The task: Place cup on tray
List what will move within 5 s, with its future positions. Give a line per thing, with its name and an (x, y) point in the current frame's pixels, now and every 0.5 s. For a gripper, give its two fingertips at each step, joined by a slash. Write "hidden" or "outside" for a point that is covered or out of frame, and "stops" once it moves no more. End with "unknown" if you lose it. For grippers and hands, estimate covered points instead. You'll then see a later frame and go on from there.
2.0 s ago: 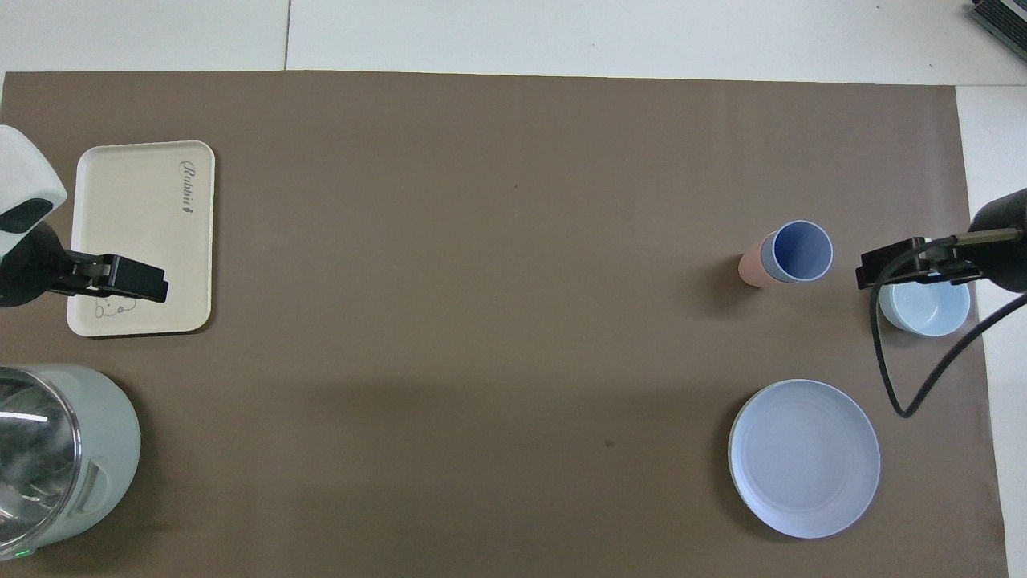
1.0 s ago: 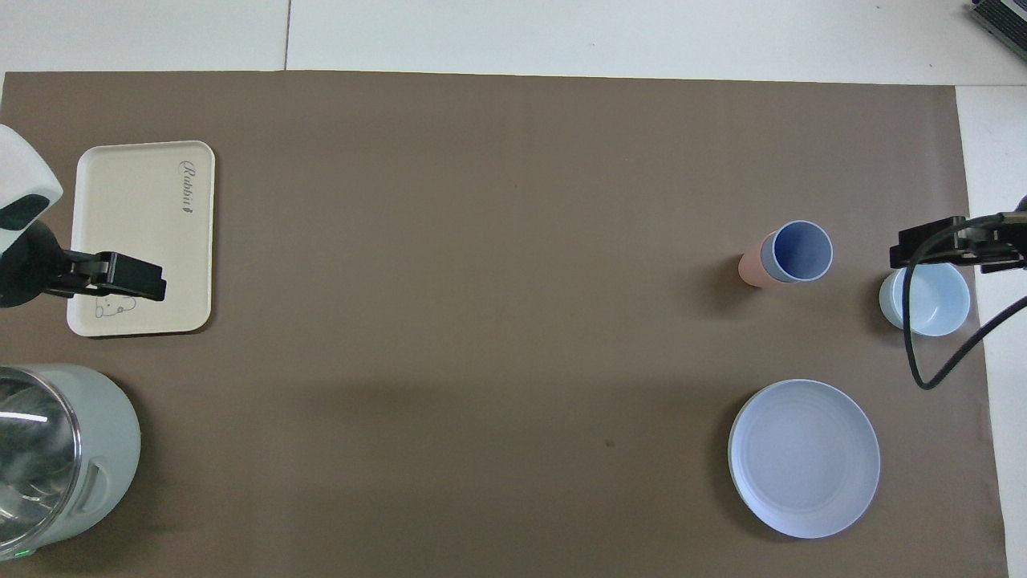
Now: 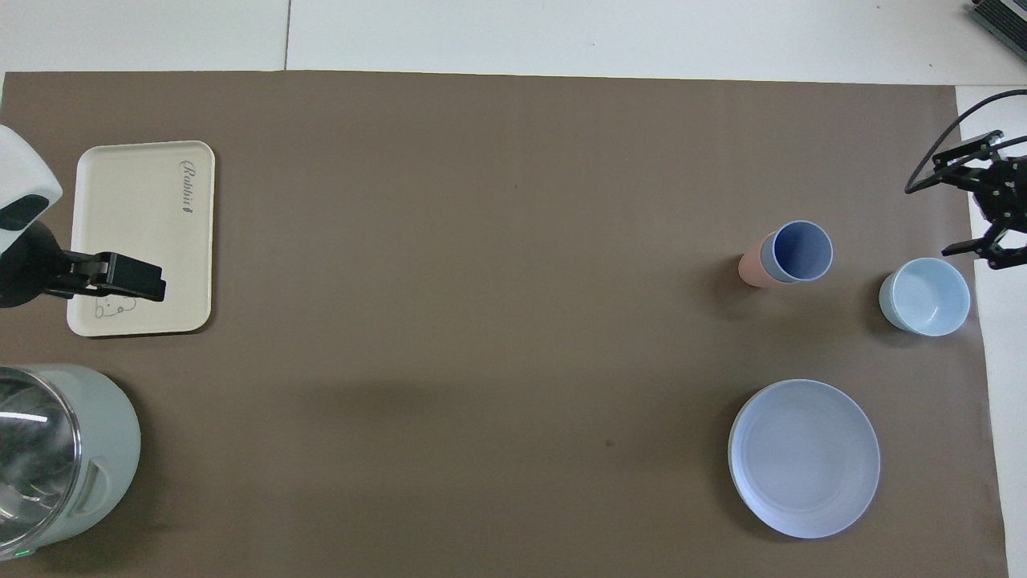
blue cup: (790, 255) (790, 255) (790, 255) (790, 255) (790, 255) (787, 262) (785, 256) (782, 257) (742, 247) (662, 250) (567, 267)
pink cup: (777, 260) (777, 260) (777, 260) (777, 260) (777, 260) (774, 264) (772, 261) (769, 262) (732, 253) (659, 255) (567, 272)
robot's left gripper: (155, 289)/(70, 288) (155, 289)/(70, 288) (155, 289)/(70, 288) (155, 289)/(70, 288) (155, 289)/(70, 288) (155, 289)/(70, 288) (155, 289)/(70, 288) (150, 289)/(64, 289) (154, 281)/(69, 286) (304, 240)/(232, 273) (463, 238)/(400, 284)
robot's right gripper: (950, 247)/(917, 189) (897, 246)/(881, 188) (845, 261)/(830, 209) (813, 267)/(798, 216) (789, 291)/(773, 242) (775, 298)/(761, 248) (760, 289)/(750, 239) (753, 288)/(744, 244) (725, 284)/(713, 238) (649, 297)/(636, 247) (560, 316)/(549, 262)

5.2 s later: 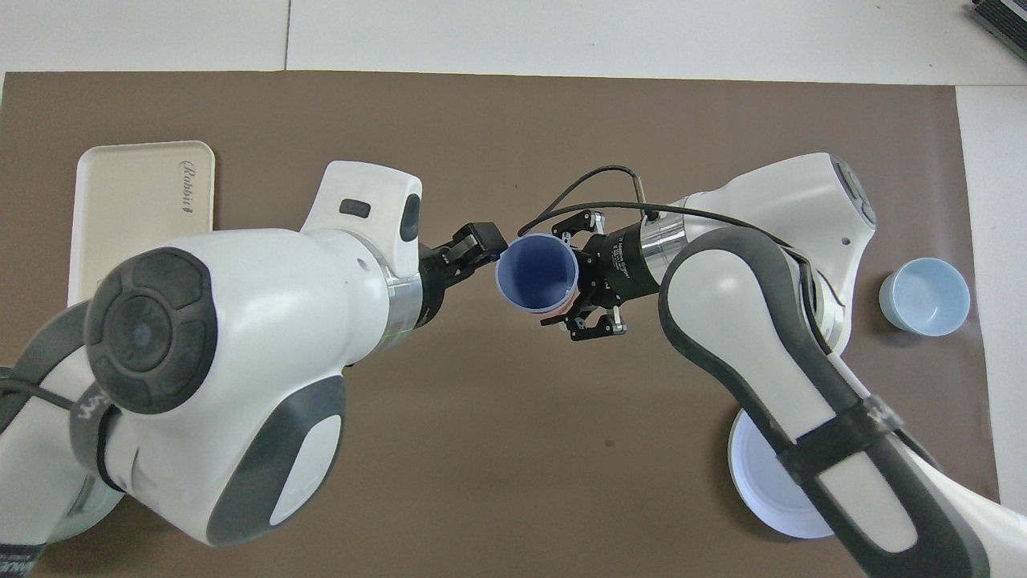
blue cup: (536, 273) (526, 270) (523, 268) (511, 256) (450, 232) (294, 207) (166, 233) (110, 253) (127, 255) stops
pink cup: (538, 278) (531, 276) (531, 275) (540, 270) (577, 251) (669, 229) (736, 230) (771, 236) (768, 244) (775, 244) (777, 244)
robot's left gripper: (489, 249)/(430, 290) (517, 270)/(462, 303) (502, 282)/(498, 284) (497, 278)/(493, 280) (431, 250)/(427, 252) (258, 224)/(255, 226) (93, 237)/(91, 238) (86, 265)/(84, 266) (103, 251)/(80, 263) (90, 225)/(27, 247) (185, 257)/(108, 259)
robot's right gripper: (544, 318)/(535, 263) (534, 312)/(526, 257) (536, 310)/(528, 255) (536, 309)/(529, 254) (570, 287)/(567, 233) (656, 266)/(657, 214) (729, 269)/(729, 221) (752, 266)/(751, 221) (748, 273)/(748, 228) (768, 271)/(769, 215) (798, 273)/(795, 216)

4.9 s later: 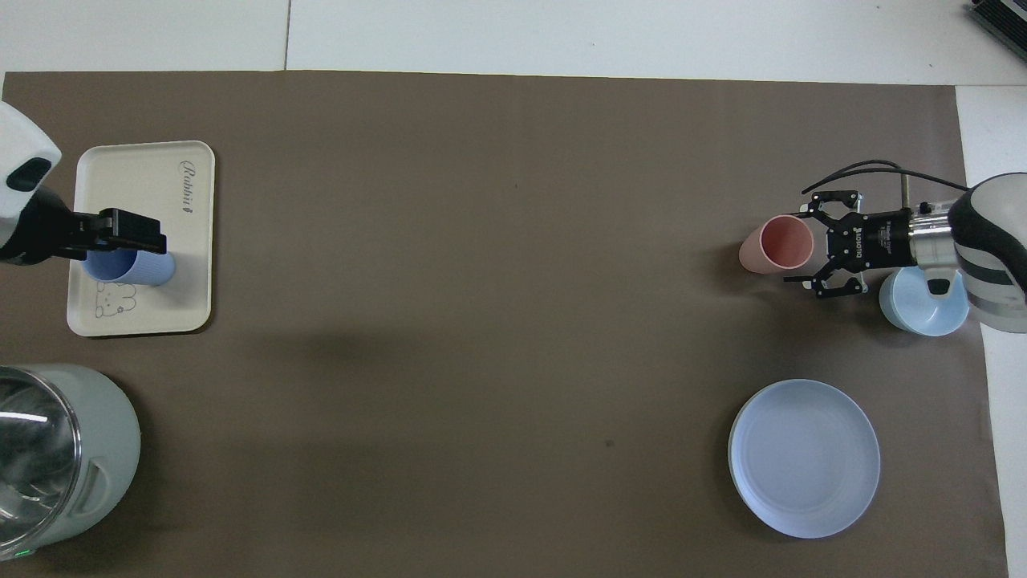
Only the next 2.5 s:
robot's left gripper: (159, 244)/(83, 250) (203, 295)/(123, 291) (177, 289)/(91, 286) (162, 299)/(76, 297) (141, 293)/(50, 290) (136, 287)/(44, 284)
robot's right gripper: (785, 276)/(782, 219) (857, 270)/(833, 216) (848, 278)/(793, 237) (828, 301)/(752, 291) (878, 265)/(796, 260) (939, 248)/(852, 239)

